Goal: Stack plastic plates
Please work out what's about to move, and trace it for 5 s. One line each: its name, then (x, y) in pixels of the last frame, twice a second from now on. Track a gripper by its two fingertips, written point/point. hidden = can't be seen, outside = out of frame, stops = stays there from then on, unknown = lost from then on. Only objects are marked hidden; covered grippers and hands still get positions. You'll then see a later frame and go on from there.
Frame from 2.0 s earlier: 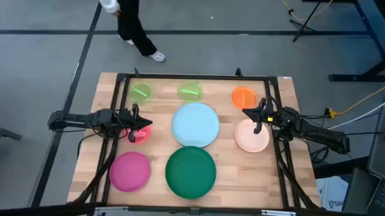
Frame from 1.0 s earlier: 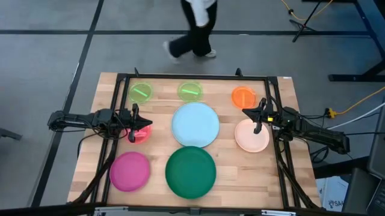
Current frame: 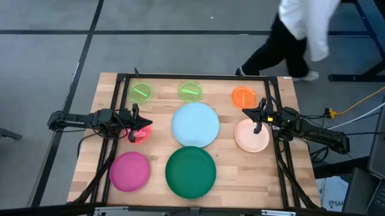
dark green plate: (191, 172) (191, 172) (191, 172) (191, 172) (191, 172) (191, 172) (191, 172) (191, 172) (191, 172) (193, 173) (200, 176)
robot's left gripper: (153, 122)/(153, 123) (152, 120)/(152, 120) (149, 117)/(149, 117) (155, 116)/(155, 116) (169, 116)/(169, 116) (174, 118)/(174, 118) (174, 119)/(174, 119) (174, 118)/(174, 118) (174, 118)/(174, 118) (173, 117)/(173, 117) (173, 121)/(173, 121)
robot's right gripper: (242, 110)/(242, 110) (242, 110)/(242, 110) (243, 109)/(243, 109) (239, 112)/(239, 112) (230, 115)/(230, 115) (218, 128)/(218, 128) (202, 141)/(202, 141) (195, 151)/(196, 143) (196, 152)/(197, 145) (197, 154)/(197, 149) (197, 150)/(197, 150)

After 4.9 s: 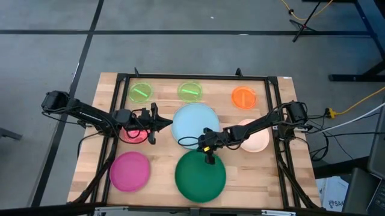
dark green plate: (200, 176) (199, 176) (199, 167) (197, 150) (195, 131) (195, 125) stops
robot's left gripper: (173, 122)/(173, 122) (173, 120)/(173, 120) (173, 122)/(173, 122) (173, 122)/(173, 122) (173, 122)/(173, 122) (173, 122)/(173, 122) (174, 123)/(174, 123) (171, 134)/(171, 134) (170, 138)/(170, 138) (177, 120)/(177, 124) (175, 143)/(175, 148)
robot's right gripper: (197, 150)/(197, 150) (197, 150)/(197, 149) (198, 141)/(198, 141) (198, 127)/(198, 127) (201, 108)/(201, 108) (202, 104)/(202, 104) (201, 106)/(202, 103) (204, 120)/(205, 114) (207, 153)/(206, 147) (224, 160)/(222, 154) (226, 160)/(224, 153)

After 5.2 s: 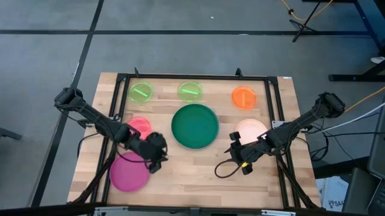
magenta plate: (130, 172) (130, 172) (129, 171) (128, 171) (129, 169) (131, 165) (137, 158) (162, 158) (183, 145) (191, 129) (194, 126)
robot's left gripper: (167, 155)/(168, 160) (153, 173)/(155, 176) (148, 174)/(150, 176) (147, 175)/(149, 176) (144, 175)/(146, 177) (146, 172)/(148, 175) (147, 174)/(147, 174) (162, 175)/(162, 176) (178, 161)/(178, 162) (187, 143)/(187, 144) (192, 141)/(192, 142)
robot's right gripper: (227, 159)/(225, 153) (227, 158)/(225, 152) (226, 157)/(224, 151) (226, 157)/(224, 151) (226, 157)/(224, 151) (226, 157)/(224, 151) (227, 158)/(225, 151) (232, 155)/(230, 149) (237, 153)/(235, 146) stops

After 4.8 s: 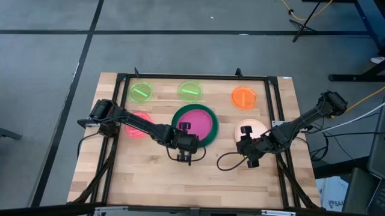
pale pink plate: (252, 136) (252, 136) (252, 136) (252, 136) (252, 136) (252, 136) (250, 137) (248, 139) (245, 141) (235, 143) (218, 139)
robot's left gripper: (191, 141)/(191, 142) (191, 141)/(191, 142) (193, 140)/(193, 143) (201, 144)/(201, 149) (196, 143)/(195, 147) (186, 139)/(185, 144) stops
robot's right gripper: (238, 152)/(237, 145) (238, 152)/(237, 145) (238, 152)/(237, 145) (242, 143)/(241, 137) (243, 128)/(243, 122) (243, 124)/(242, 118) (241, 126)/(240, 120) (241, 126)/(240, 124) (241, 125)/(241, 125) (235, 127)/(235, 127) (218, 122)/(218, 122)

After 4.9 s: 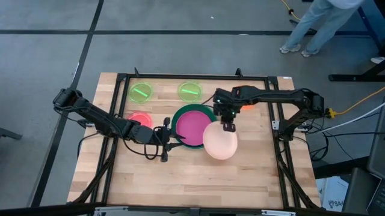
pale pink plate: (220, 140) (207, 133) (199, 128) stops
small translucent orange plate: (244, 98) (244, 98) (244, 98) (244, 98) (244, 98) (244, 98) (244, 98) (244, 98) (244, 98) (242, 95) (230, 102)
robot's right gripper: (222, 123)/(222, 123) (208, 115)/(208, 115) (202, 109)/(202, 109) (202, 112)/(202, 111) (201, 113)/(201, 110) (208, 108)/(208, 104) (229, 103)/(230, 99) (231, 104)/(235, 99) (233, 105)/(236, 101) (234, 103)/(234, 102) (232, 104)/(232, 104)

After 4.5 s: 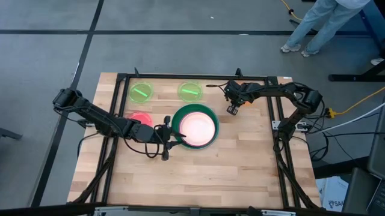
small translucent orange plate: (242, 95) (230, 102) (217, 108) (205, 115) (200, 121) (197, 125) stops
robot's left gripper: (186, 137)/(186, 141) (186, 137)/(186, 141) (186, 137)/(186, 141) (186, 137)/(186, 141) (186, 137)/(186, 141) (186, 137)/(186, 141) (186, 137)/(186, 141) (186, 135)/(186, 140) (187, 134)/(187, 138) (187, 130)/(187, 135) (177, 134)/(177, 142)
robot's right gripper: (234, 103)/(234, 102) (232, 104)/(232, 104) (223, 113)/(223, 113) (213, 126)/(213, 126) (207, 136)/(207, 136) (206, 137)/(206, 137) (207, 139)/(205, 134) (205, 140)/(204, 136) (201, 140)/(200, 135) stops

